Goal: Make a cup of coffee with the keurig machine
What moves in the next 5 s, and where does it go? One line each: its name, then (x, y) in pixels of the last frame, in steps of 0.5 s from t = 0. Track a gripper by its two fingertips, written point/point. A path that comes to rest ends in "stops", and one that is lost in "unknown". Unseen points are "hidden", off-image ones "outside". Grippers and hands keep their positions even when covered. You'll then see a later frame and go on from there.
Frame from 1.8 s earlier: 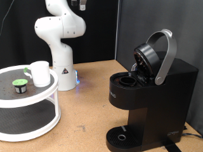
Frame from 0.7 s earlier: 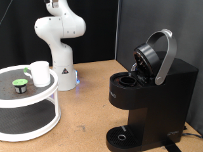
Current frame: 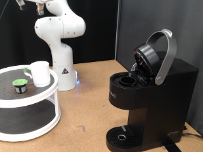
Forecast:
white robot gripper: (24, 9)/(40, 14) (15, 12)/(32, 16) (12, 15)/(22, 20) (9, 17)/(13, 23) (12, 18)/(10, 24) (9, 21)/(17, 27) (4, 27)/(22, 32) (2, 36)/(24, 41) (3, 47)/(26, 53) (4, 54)/(26, 60) (4, 62)/(26, 67)

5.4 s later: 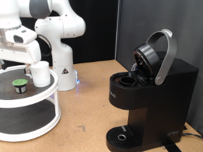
coffee pod with green top: (20, 86) (20, 86) (20, 86) (19, 85) (18, 84) (14, 75) (18, 70) (34, 64) (51, 56) (65, 51) (79, 40)
white robot gripper: (4, 68)/(26, 73) (5, 75)/(28, 80) (6, 80)/(28, 85) (8, 80)/(27, 84) (10, 80)/(25, 83) (6, 71)/(21, 74) (10, 67)/(24, 67) (27, 60)/(36, 60) (45, 52)/(51, 52) (60, 46)/(63, 47) (73, 36)/(75, 37)

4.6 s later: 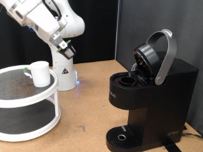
coffee pod with green top: (67, 50) (82, 37) (95, 35) (103, 34) (109, 40) (117, 50) (121, 60) (124, 68) (126, 76) (127, 78) (127, 78)
white robot gripper: (62, 45)/(65, 47) (75, 34)/(77, 35) (89, 31)/(91, 32) (98, 30)/(100, 31) (104, 36)/(107, 38) (112, 47)/(117, 49) (117, 56)/(122, 59) (120, 65)/(125, 69) (123, 72)/(127, 77) (124, 74)/(128, 79) (124, 73)/(130, 80)

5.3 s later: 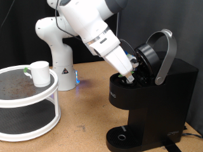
coffee pod with green top: (127, 78) (127, 78) (127, 78) (127, 79) (128, 82) stops
white robot gripper: (123, 72)/(132, 80) (125, 68)/(132, 73) (126, 66)/(129, 69) (126, 73)/(128, 75) (128, 75)/(130, 77) (125, 65)/(127, 68) (119, 51)/(121, 53) (121, 37)/(126, 38) (125, 23)/(134, 24) (130, 12)/(143, 12) (142, 11)/(156, 11)

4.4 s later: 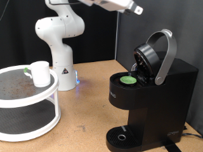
black Keurig lid with silver handle: (154, 58) (154, 58) (154, 58) (154, 58) (154, 58) (154, 58) (154, 58) (152, 57) (143, 61) (138, 68) (136, 72)
white robot gripper: (128, 12)/(140, 12) (140, 11)/(153, 11) (151, 9)/(166, 11) (167, 14)/(185, 16) (171, 19)/(189, 21) (173, 23)/(181, 25) (169, 30)/(172, 32) (163, 29)/(166, 31) (143, 35)/(145, 37) (126, 47)/(128, 49) (118, 55)/(121, 57)

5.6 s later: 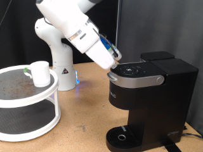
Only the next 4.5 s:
white robot gripper: (113, 65)/(115, 67) (118, 46)/(120, 48) (112, 41)/(112, 45) (98, 36)/(98, 40) (84, 33)/(83, 37) (69, 31)/(67, 34) (60, 33)/(58, 36) (51, 35)/(49, 38) (43, 34)/(41, 37) (35, 28)/(34, 31)

